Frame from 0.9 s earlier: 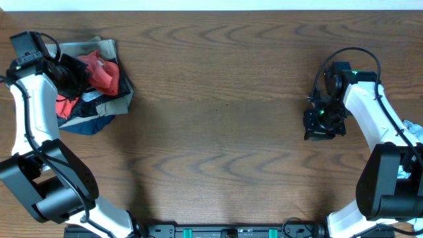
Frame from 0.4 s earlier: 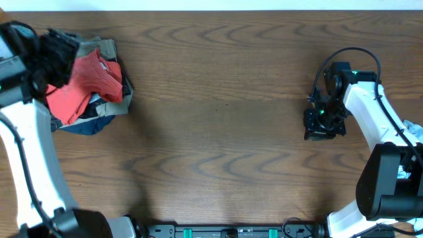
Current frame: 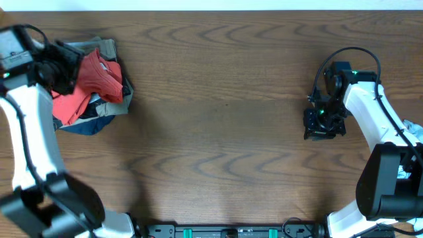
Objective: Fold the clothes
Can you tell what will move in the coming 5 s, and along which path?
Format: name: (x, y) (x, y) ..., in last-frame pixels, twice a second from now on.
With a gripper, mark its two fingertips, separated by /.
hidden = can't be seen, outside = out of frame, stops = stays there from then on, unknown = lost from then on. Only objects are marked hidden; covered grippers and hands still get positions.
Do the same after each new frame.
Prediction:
robot's left gripper: (77, 76)/(83, 54) (90, 101)/(98, 79) (107, 55)/(128, 38) (164, 100)/(195, 98) (142, 128)/(175, 126) (124, 143)/(161, 140) (113, 155)/(151, 155) stops
robot's right gripper: (306, 138)/(312, 139) (306, 138)/(312, 139) (291, 130)/(320, 135) (282, 116)/(307, 122) (293, 134)/(320, 142) (306, 129)/(338, 134) (331, 133)/(370, 138) (324, 150)/(361, 156) (318, 164)/(353, 170) (309, 138)/(343, 136) (305, 133)/(341, 128)

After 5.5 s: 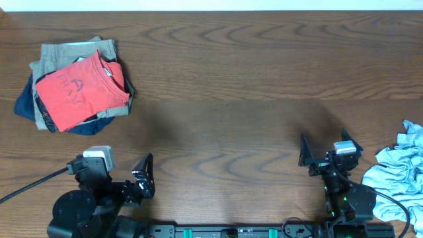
robot's left gripper: (113, 156)/(151, 155) (113, 156)/(151, 155) (112, 156)/(150, 155) (104, 161)/(139, 153) (109, 146)/(142, 139) (109, 132)/(143, 129) (114, 136)/(148, 133) stops

